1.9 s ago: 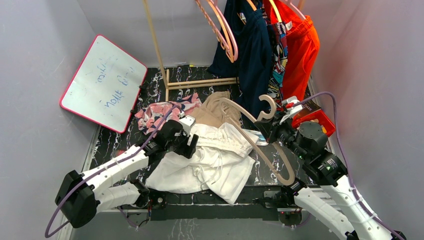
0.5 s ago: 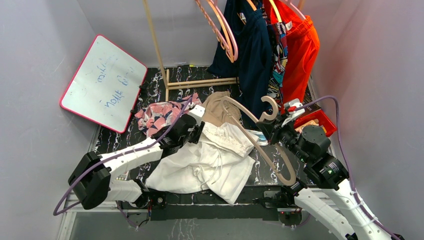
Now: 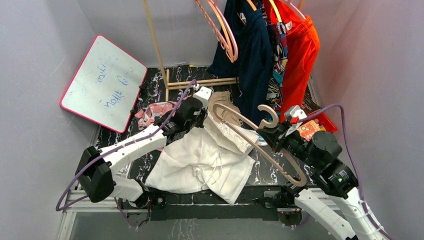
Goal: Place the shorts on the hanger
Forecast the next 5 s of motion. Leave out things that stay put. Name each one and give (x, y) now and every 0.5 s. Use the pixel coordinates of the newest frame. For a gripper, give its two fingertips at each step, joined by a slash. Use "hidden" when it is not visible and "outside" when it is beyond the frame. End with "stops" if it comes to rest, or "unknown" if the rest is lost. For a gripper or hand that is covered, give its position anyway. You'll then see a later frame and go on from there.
beige plastic hanger: (263, 141) (260, 143) (259, 145) (254, 143) (248, 140) (242, 137) (241, 138) (242, 139) (243, 143) (244, 146) (244, 147)
robot's left gripper: (202, 114)/(203, 115) (201, 119)/(202, 119) (201, 119)/(202, 119) (204, 118)/(205, 119) (206, 119)/(207, 119) (207, 119)/(208, 119) (202, 116)/(213, 119) (194, 105)/(212, 113) (198, 117)/(204, 142) (210, 111)/(216, 133) (216, 117)/(220, 134)
robot's right gripper: (257, 128)/(257, 128) (253, 134)/(253, 134) (252, 135)/(252, 135) (248, 134)/(248, 134) (239, 130)/(239, 130) (232, 129)/(232, 129) (229, 132)/(229, 132) (231, 130)/(231, 130) (234, 136)/(234, 136) stops

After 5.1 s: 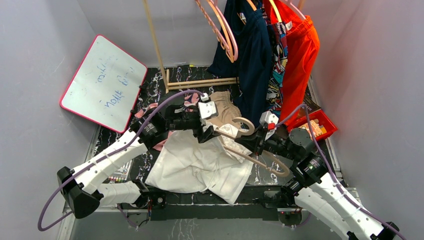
robot's left gripper: (216, 116)/(221, 134) (214, 123)/(215, 128) (205, 120)/(208, 129) (202, 114)/(210, 135) (194, 121)/(197, 146) (197, 127)/(198, 151) (205, 136)/(204, 153) (212, 143)/(211, 148) (216, 134)/(215, 148) (219, 133)/(218, 144) (220, 142)/(220, 144)
robot's right gripper: (235, 138)/(235, 138) (237, 136)/(237, 136) (238, 137)/(238, 137) (238, 137)/(238, 137) (238, 140)/(238, 140) (238, 146)/(238, 146) (238, 148)/(238, 148) (236, 147)/(236, 147) (236, 145)/(236, 145) (235, 143)/(235, 143) (234, 141)/(234, 141)

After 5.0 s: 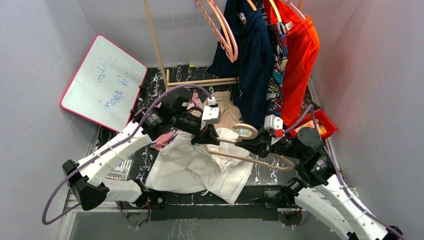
beige plastic hanger: (244, 149) (241, 139) (229, 125) (216, 119) (213, 116) (213, 115) (213, 115) (213, 115) (216, 117) (213, 114) (211, 112)
robot's left gripper: (221, 142)/(220, 144) (219, 137)/(219, 139) (206, 129)/(206, 131) (194, 126)/(195, 127) (193, 123)/(194, 125) (193, 124)/(194, 125) (193, 124)/(194, 125) (193, 124)/(194, 125) (198, 128)/(199, 129) (197, 124)/(198, 125) (195, 123)/(197, 124)
robot's right gripper: (234, 141)/(234, 141) (237, 145)/(241, 133) (253, 141)/(263, 130) (237, 143)/(244, 139) (210, 167)/(220, 160) (203, 164)/(213, 158) (206, 160)/(210, 158) (217, 146)/(217, 146) (218, 147)/(228, 144) (217, 157)/(227, 154) (213, 154)/(223, 148)

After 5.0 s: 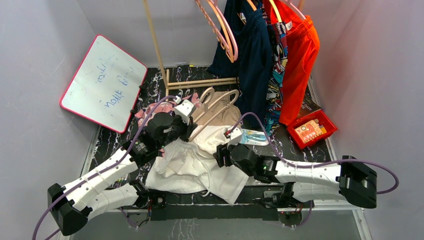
white shorts: (200, 163) (200, 163) (200, 163) (201, 162) (202, 161) (203, 161) (204, 160) (205, 158) (205, 157) stops
beige plastic hanger: (211, 112) (211, 112) (211, 113) (210, 114) (213, 117) (215, 124) (216, 127) (218, 128) (219, 126) (219, 121) (221, 120)
robot's left gripper: (195, 123)/(197, 124) (195, 123)/(197, 124) (195, 125)/(196, 125) (189, 125)/(191, 126) (191, 136)/(191, 137) (190, 140)/(191, 142) (188, 142)/(189, 143) (189, 141)/(189, 142) (186, 137)/(187, 138) (186, 132)/(187, 133) (192, 136)/(192, 137)
robot's right gripper: (214, 154)/(224, 148) (211, 155)/(222, 149) (218, 151)/(220, 151) (225, 139)/(225, 139) (239, 130)/(239, 130) (244, 129)/(244, 129) (253, 124)/(253, 124) (258, 118)/(258, 118) (261, 117)/(261, 117) (263, 114)/(263, 114) (265, 109)/(265, 109)

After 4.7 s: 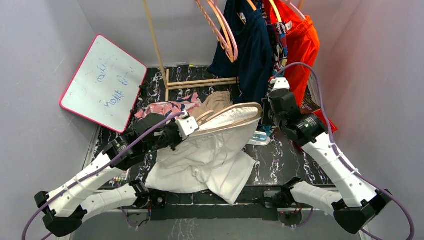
white shorts: (205, 155) (206, 154) (206, 154) (206, 154) (208, 154) (209, 153) (211, 151) (214, 147) stops
beige plastic hanger: (220, 121) (221, 120) (222, 119) (223, 119) (223, 118) (224, 117) (226, 116) (227, 113) (229, 111) (229, 110) (227, 116)
robot's left gripper: (188, 131)/(188, 133) (192, 136)/(192, 137) (190, 135)/(190, 136) (192, 137)/(193, 139) (195, 136)/(196, 137) (196, 133)/(197, 135) (200, 128)/(200, 129) (200, 126)/(201, 128) (203, 123)/(204, 125) stops
robot's right gripper: (264, 114)/(264, 114) (265, 107)/(265, 107) (266, 103)/(266, 103) (258, 104)/(258, 104) (249, 104)/(249, 104) (245, 106)/(245, 106) (243, 109)/(243, 109) (242, 110)/(252, 105) (239, 114)/(249, 112) (239, 103)/(246, 103) (242, 102)/(242, 102)

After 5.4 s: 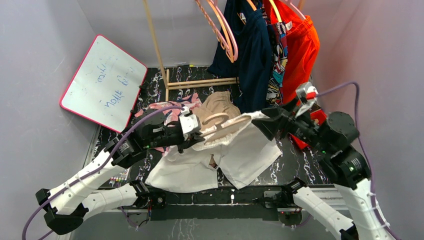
white shorts: (217, 153) (222, 161) (224, 164) (225, 164) (225, 164) (225, 163) (225, 164) (226, 165) (226, 161) (225, 157) (225, 156)
beige plastic hanger: (224, 129) (224, 140) (228, 138) (230, 136) (230, 135) (231, 134) (232, 133) (235, 132) (241, 129) (244, 125) (242, 125)
robot's left gripper: (205, 137)/(206, 139) (212, 150)/(212, 151) (217, 146)/(217, 147) (218, 143)/(219, 144) (219, 142)/(219, 144) (220, 141)/(220, 143) (220, 141)/(221, 143) (218, 121)/(222, 145) (181, 111)/(198, 128) (198, 106)/(217, 111) (207, 115)/(217, 118)
robot's right gripper: (251, 118)/(260, 109) (246, 138)/(249, 122) (237, 135)/(239, 122) (232, 132)/(234, 123) (234, 131)/(235, 122) (232, 129)/(233, 123) (232, 126)/(232, 125) (234, 125)/(235, 124) (247, 117)/(248, 116) (242, 112)/(243, 112) (243, 112)/(244, 112)

